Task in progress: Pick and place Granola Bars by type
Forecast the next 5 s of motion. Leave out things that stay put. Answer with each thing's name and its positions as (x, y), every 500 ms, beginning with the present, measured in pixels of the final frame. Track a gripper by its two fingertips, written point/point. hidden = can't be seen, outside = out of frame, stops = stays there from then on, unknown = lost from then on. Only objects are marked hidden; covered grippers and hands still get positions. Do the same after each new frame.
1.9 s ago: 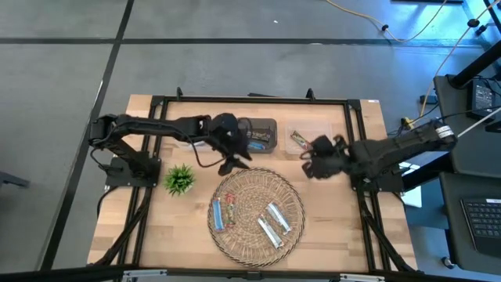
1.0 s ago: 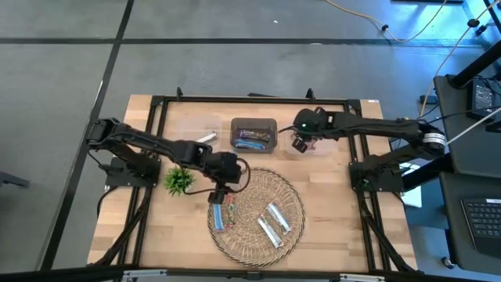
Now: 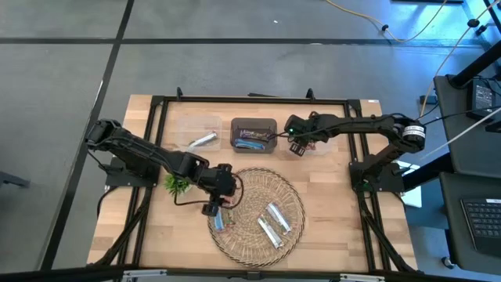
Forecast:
green and red granola bar: (230, 209) (230, 209) (230, 209) (230, 209) (230, 209) (230, 209) (232, 210) (234, 202) (247, 179) (256, 161) (258, 157)
robot's left gripper: (232, 194)/(229, 202) (232, 199)/(227, 207) (232, 198)/(227, 208) (231, 200)/(223, 211) (233, 195)/(224, 204) (236, 203)/(226, 210) (233, 206)/(227, 210) (232, 201)/(228, 204) (244, 177)/(242, 182) (259, 159)/(258, 164) (261, 153)/(260, 158)
robot's right gripper: (300, 138)/(304, 131) (298, 135)/(304, 128) (281, 151)/(285, 143) (280, 155)/(285, 148) (279, 156)/(285, 150) (279, 156)/(284, 150) (279, 156)/(284, 150) (274, 156)/(278, 148) (270, 167)/(271, 156) (267, 166)/(268, 154) (267, 164)/(267, 152)

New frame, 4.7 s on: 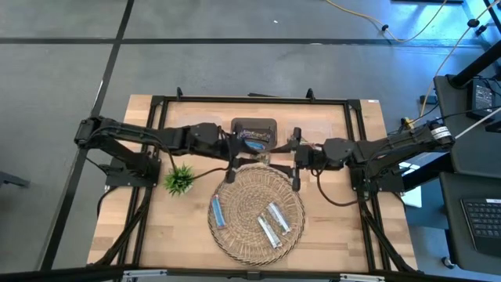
green and red granola bar: (258, 157) (258, 157) (258, 157) (258, 157) (258, 157) (261, 155) (271, 154) (289, 142) (299, 140) (304, 141) (305, 142)
robot's left gripper: (261, 155)/(260, 160) (261, 153)/(260, 158) (261, 154)/(260, 159) (261, 154)/(260, 159) (261, 153)/(261, 159) (261, 153)/(261, 159) (252, 147)/(251, 157) (233, 162)/(232, 171) (230, 178)/(227, 186) (223, 189)/(218, 197) (219, 201)/(212, 207)
robot's right gripper: (267, 165)/(267, 152) (267, 164)/(267, 152) (260, 167)/(261, 153) (260, 166)/(261, 150) (259, 169)/(261, 149) (260, 162)/(261, 153) (264, 160)/(265, 154) (288, 141)/(291, 136) (303, 136)/(307, 132) (306, 139)/(310, 136) (303, 144)/(309, 138)

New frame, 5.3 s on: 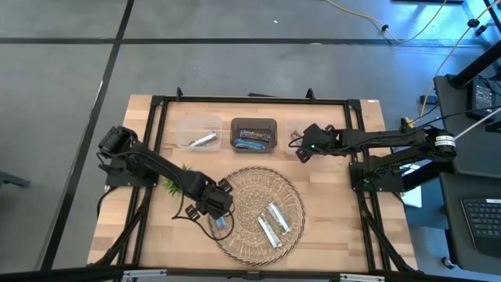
blue granola bar: (218, 212) (218, 212) (219, 212) (229, 197) (239, 181) (249, 167) (256, 156) (258, 154) (258, 154) (258, 153) (264, 149)
robot's left gripper: (219, 202)/(212, 207) (220, 203)/(213, 208) (218, 204)/(214, 207) (219, 200)/(217, 204) (233, 181)/(231, 186) (253, 166)/(251, 171) (259, 154)/(258, 159) (261, 153)/(261, 158) (261, 156)/(260, 161) (261, 157)/(260, 162) (256, 151)/(255, 159)
robot's right gripper: (302, 145)/(311, 138) (301, 147)/(310, 140) (301, 147)/(310, 140) (299, 146)/(308, 139) (274, 151)/(278, 140) (269, 166)/(268, 151) (268, 163)/(269, 147) (265, 159)/(266, 143) (256, 161)/(257, 146) (256, 158)/(257, 145) (257, 154)/(257, 149)

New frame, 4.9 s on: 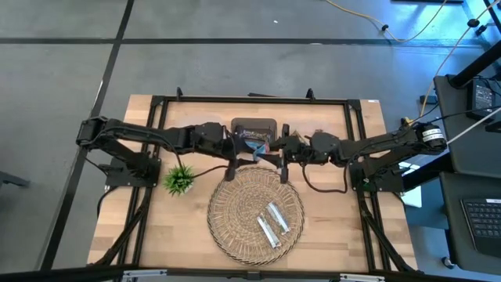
blue granola bar: (261, 150) (276, 147) (292, 144) (305, 146) (309, 149) hidden hidden (311, 150) stops
robot's left gripper: (259, 154)/(258, 162) (243, 147)/(242, 155) (243, 157)/(242, 166) (243, 163)/(241, 171) (243, 163)/(241, 171) (242, 168)/(240, 176) stops
robot's right gripper: (256, 155)/(257, 149) (266, 152)/(267, 147) (292, 140)/(294, 136) (304, 139)/(307, 135) (305, 140)/(307, 136) (304, 141)/(308, 135) (285, 163)/(288, 155) (285, 204)/(287, 194) (282, 216)/(286, 207) (277, 223)/(284, 215) (276, 223)/(285, 213)

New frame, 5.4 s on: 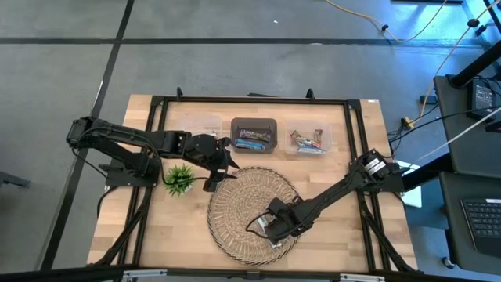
silver granola bar: hidden hidden hidden hidden hidden (275, 213) (270, 185) (262, 171) (254, 161) (245, 152) (240, 151)
robot's left gripper: (239, 169)/(237, 177) (239, 169)/(237, 177) (239, 169)/(237, 177) (238, 169)/(236, 177) (239, 170)/(236, 179) (238, 170)/(235, 178) (233, 163)/(229, 172) (239, 151)/(237, 160) (239, 155)/(235, 167) (240, 139)/(239, 155) (240, 144)/(238, 161)
robot's right gripper: (278, 222)/(284, 215) (279, 221)/(282, 216) (279, 222)/(283, 218) (278, 222)/(282, 217) (278, 222)/(282, 218) (279, 219)/(281, 216) (270, 193)/(273, 190) (260, 161)/(263, 157) (247, 158)/(249, 154) (244, 157)/(246, 153) (240, 158)/(241, 154)

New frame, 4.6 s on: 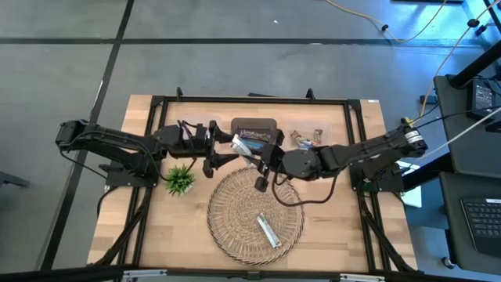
silver granola bar: (243, 150) (239, 152) (235, 154) (234, 154) (234, 152) (216, 137) (202, 138) stops
robot's left gripper: (240, 139)/(239, 155) (240, 144)/(238, 161) (240, 149)/(237, 161) (239, 153)/(238, 158) (239, 150)/(238, 154) (224, 135)/(225, 139) (205, 127)/(206, 130) (205, 132)/(205, 135) stops
robot's right gripper: (244, 156)/(245, 152) (237, 160)/(238, 156) (236, 161)/(237, 157) (236, 162)/(237, 157) (236, 169)/(239, 158) (251, 179)/(257, 165) (258, 193)/(263, 179) (260, 205)/(266, 192) (264, 223)/(272, 212) (266, 230)/(274, 221) (263, 231)/(271, 223)

